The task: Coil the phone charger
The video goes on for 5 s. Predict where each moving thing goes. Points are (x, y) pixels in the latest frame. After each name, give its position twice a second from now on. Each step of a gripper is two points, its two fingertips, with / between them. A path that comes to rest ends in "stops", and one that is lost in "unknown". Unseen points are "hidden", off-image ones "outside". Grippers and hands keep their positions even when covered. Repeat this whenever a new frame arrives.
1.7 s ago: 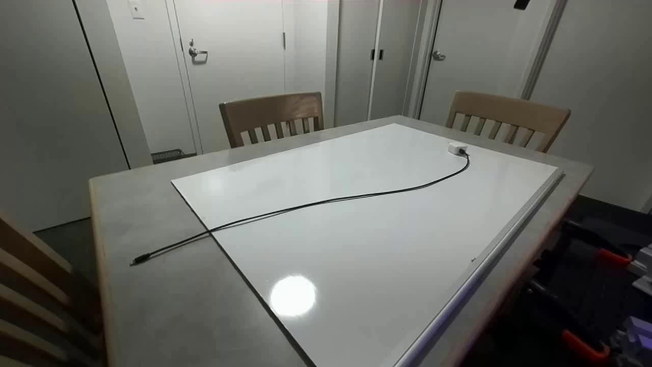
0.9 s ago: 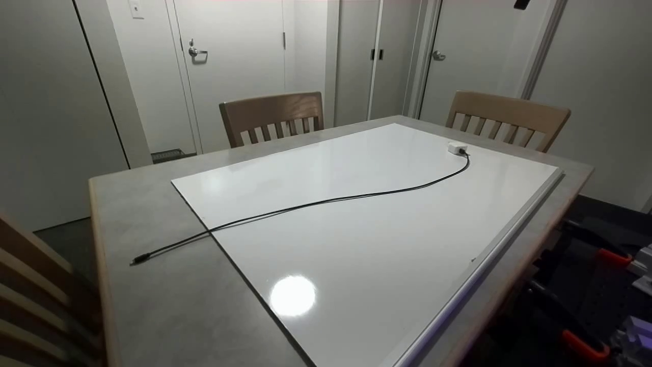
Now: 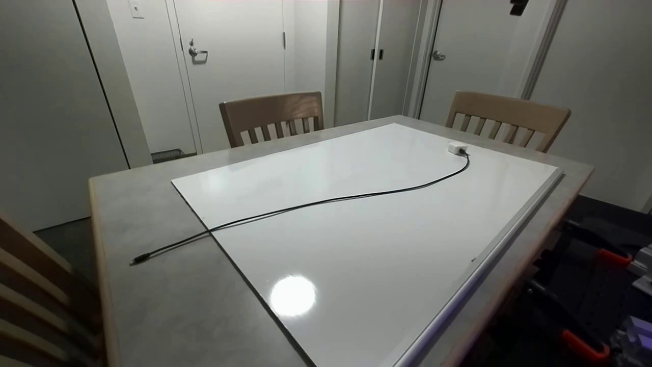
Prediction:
gripper: (515, 13)/(517, 3) (510, 40)/(509, 34) (508, 44)/(506, 38) (505, 63)/(499, 61) (491, 90)/(480, 90) (484, 102)/(473, 102) (481, 103)/(469, 104) (472, 128)/(458, 132) (474, 135)/(461, 140) (471, 126)/(455, 132) (468, 131)/(451, 133)

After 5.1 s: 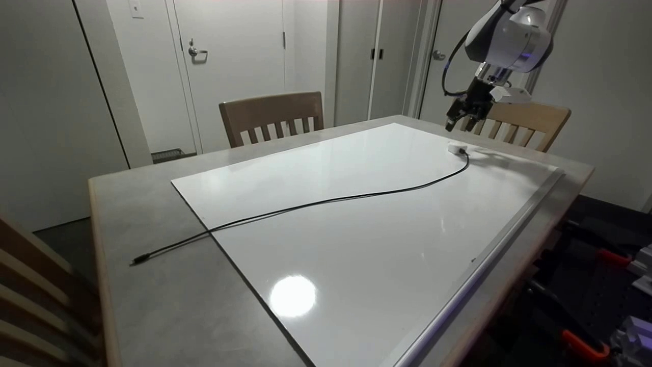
gripper: (468, 130)/(450, 131) (471, 133)/(454, 131) (470, 136)/(453, 133) (468, 139)/(451, 136) (476, 145)/(458, 143) (475, 143)/(457, 142) (472, 144)/(454, 143) (472, 149)/(454, 149) (465, 151)/(455, 150) (460, 150)/(451, 150) (446, 151)/(440, 152)

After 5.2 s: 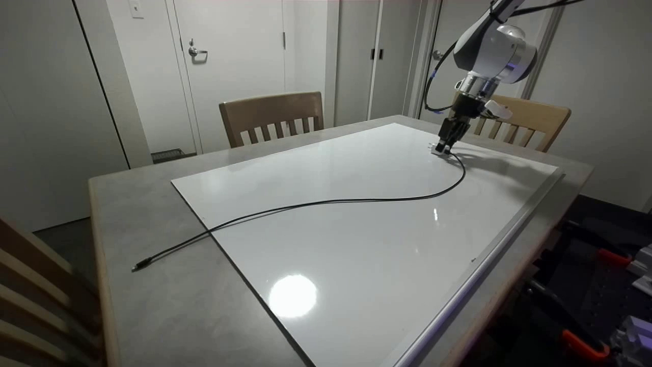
white phone charger with black cable: (325, 202) (326, 202) (326, 202) (324, 202) (321, 202) (320, 202) (319, 202) (318, 202) (314, 202) (310, 202) (308, 202)
gripper: (446, 152)/(440, 152) (447, 152)/(441, 151) (447, 152)/(440, 151) (440, 147)/(435, 149) (418, 144)/(417, 147) (410, 146)/(413, 150) (409, 146)/(413, 149) (406, 144)/(410, 148) (387, 142)/(393, 146) (368, 142)/(377, 146) (357, 143)/(367, 147)

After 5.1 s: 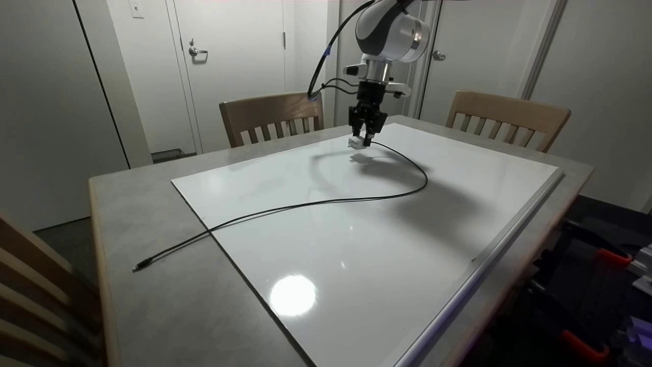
gripper: (356, 143)/(367, 147) (355, 143)/(366, 147) (343, 148)/(356, 151) (341, 155)/(357, 157) (344, 159)/(361, 158) (335, 152)/(363, 151) (337, 137)/(365, 137) (342, 135)/(369, 134) (324, 133)/(350, 131) (320, 135)/(346, 132) (310, 134)/(333, 132)

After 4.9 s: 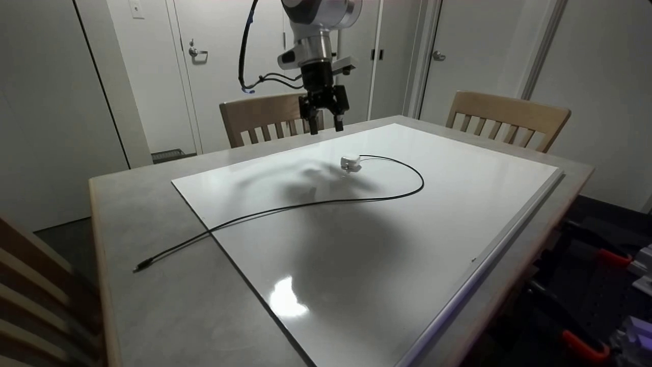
gripper: (315, 135)/(339, 132) (293, 137)/(314, 136) (275, 140)/(297, 141) (278, 142)/(301, 141) (294, 137)/(316, 132) (293, 129)/(313, 128) (286, 129)/(304, 131) (253, 121)/(266, 134) (221, 121)/(235, 140) (220, 122)/(234, 141) (199, 127)/(213, 148)

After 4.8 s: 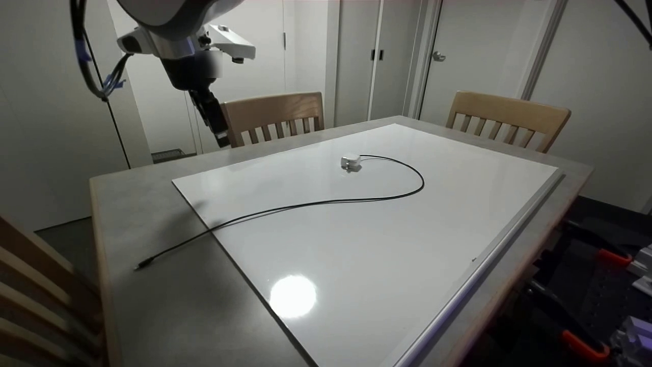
gripper: (210, 125)/(224, 144) (185, 131)/(199, 154) (183, 133)/(197, 157) (176, 152)/(188, 176) (169, 169)/(180, 192) (164, 182)/(174, 206) (158, 195)/(169, 221) (157, 204)/(169, 231) (157, 208)/(169, 235) (153, 218)/(166, 247) (148, 222)/(161, 252)

